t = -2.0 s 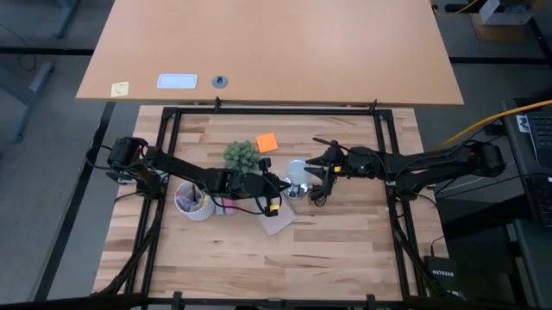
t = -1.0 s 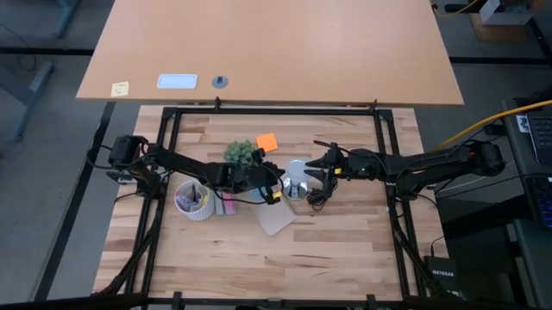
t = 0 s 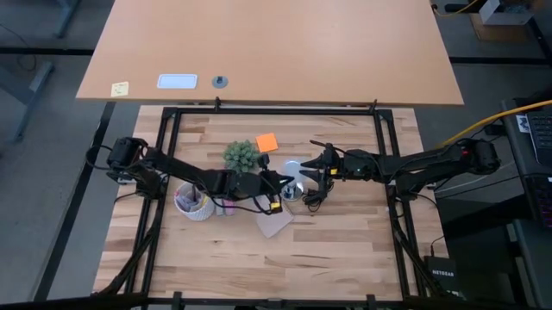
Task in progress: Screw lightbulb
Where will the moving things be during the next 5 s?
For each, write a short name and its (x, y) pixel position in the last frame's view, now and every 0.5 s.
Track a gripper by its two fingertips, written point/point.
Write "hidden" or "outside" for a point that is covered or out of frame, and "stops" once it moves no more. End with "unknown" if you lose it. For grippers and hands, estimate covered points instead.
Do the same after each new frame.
robot's left gripper: (294, 178)/(294, 179) (293, 177)/(293, 177) (293, 176)/(293, 176) (288, 170)/(288, 170) (287, 174)/(287, 174) (287, 174)/(287, 174) (282, 175)/(282, 175) (281, 180)/(281, 180) (281, 178)/(281, 178) stops

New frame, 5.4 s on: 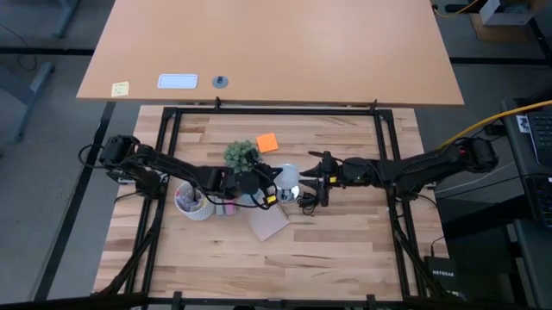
robot's right gripper: (299, 182)/(300, 176) (301, 177)/(302, 171) (302, 168)/(304, 162) (300, 164)/(302, 159) (300, 163)/(300, 162) (298, 168)/(298, 168) (298, 175)/(298, 175) (298, 181)/(298, 180) (296, 169)/(296, 168) stops

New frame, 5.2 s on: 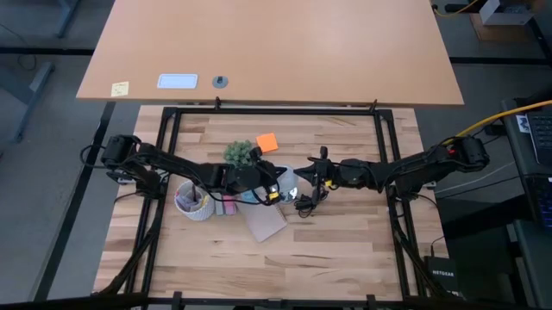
robot's left gripper: (286, 170)/(286, 170) (288, 167)/(288, 167) (276, 185)/(276, 185) (272, 190)/(272, 190) (274, 188)/(274, 188) (273, 182)/(273, 182) (273, 174)/(273, 174) (270, 168)/(270, 168) stops

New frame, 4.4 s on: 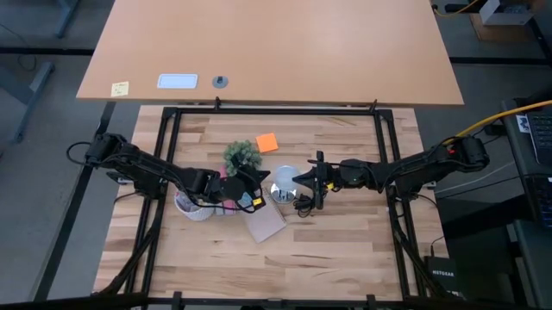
robot's left gripper: (270, 172)/(270, 172) (270, 170)/(270, 170) (271, 176)/(271, 176) (279, 191)/(279, 191) (281, 194)/(281, 194) (280, 188)/(280, 188) (278, 184)/(278, 184) stops

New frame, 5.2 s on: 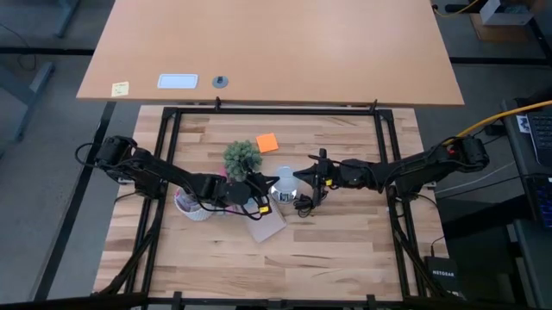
robot's left gripper: (278, 180)/(278, 180) (279, 180)/(279, 180) (279, 180)/(279, 180) (277, 175)/(277, 175) (278, 171)/(278, 171) (281, 173)/(281, 173) (280, 182)/(280, 182) (273, 196)/(273, 196) (274, 190)/(274, 190) (271, 181)/(271, 181) (270, 174)/(270, 174)

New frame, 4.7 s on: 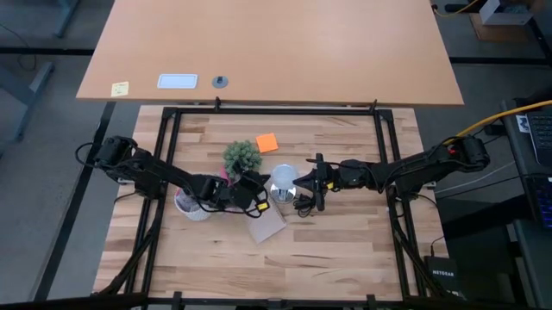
robot's left gripper: (271, 176)/(271, 176) (267, 171)/(267, 171) (275, 190)/(275, 190) (275, 187)/(275, 187) (273, 179)/(273, 179) (273, 168)/(273, 168) (279, 178)/(279, 178) (279, 179)/(279, 179) (280, 179)/(280, 179) (279, 179)/(279, 179) (279, 172)/(279, 172)
robot's right gripper: (294, 182)/(294, 181) (294, 182)/(294, 181) (294, 181)/(294, 181) (294, 182)/(294, 181) (294, 184)/(294, 184) (294, 184)/(294, 184) (293, 184)/(294, 183) (293, 178)/(293, 178) (297, 162)/(297, 161) (297, 167)/(297, 167) (295, 173)/(295, 173)

